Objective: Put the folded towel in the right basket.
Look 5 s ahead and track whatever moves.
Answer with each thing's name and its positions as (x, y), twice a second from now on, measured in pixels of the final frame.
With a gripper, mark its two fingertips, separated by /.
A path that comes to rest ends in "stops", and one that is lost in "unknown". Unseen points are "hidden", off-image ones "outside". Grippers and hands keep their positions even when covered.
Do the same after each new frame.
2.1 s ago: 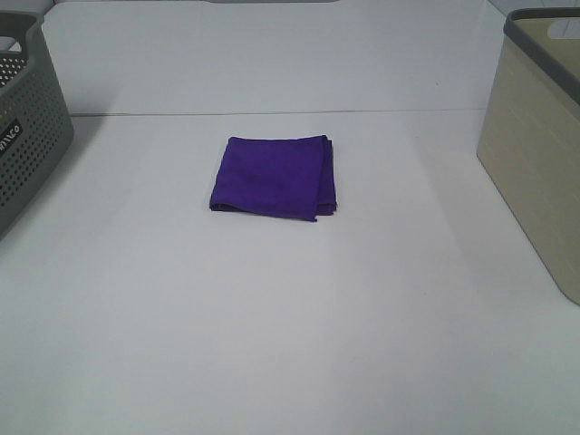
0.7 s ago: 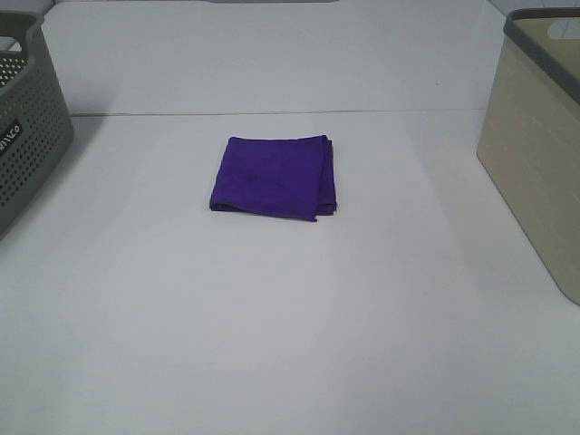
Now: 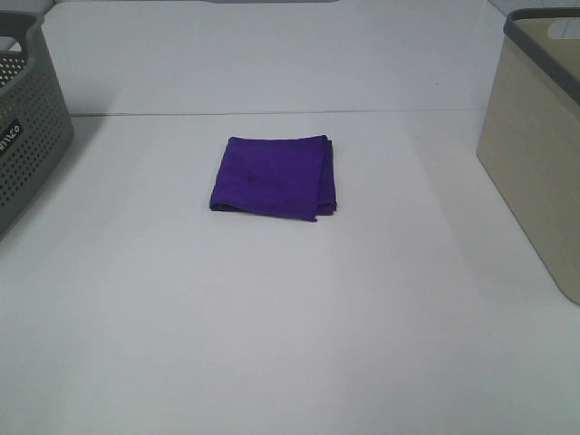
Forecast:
black robot gripper: outside outside outside outside outside outside outside (317, 143)/(368, 168) (318, 152)/(368, 172) (296, 157)/(342, 171) (267, 157)/(308, 164)

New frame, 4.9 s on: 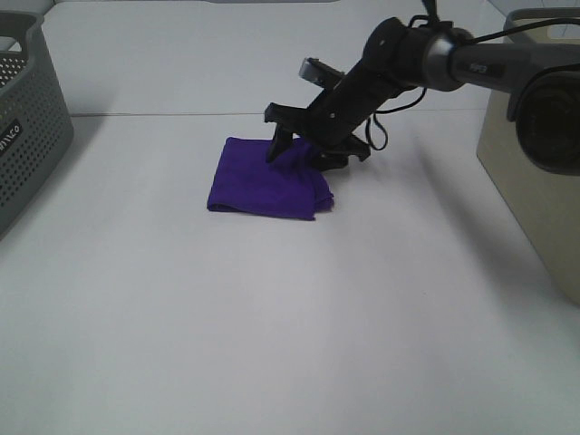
purple folded towel: (270, 178) (261, 158) (265, 115) hidden hidden (575, 49) hidden hidden hidden hidden hidden
black robot gripper: (269, 161)/(312, 169) (256, 129)/(280, 133) (244, 101)/(252, 102) outside outside outside outside outside outside outside outside

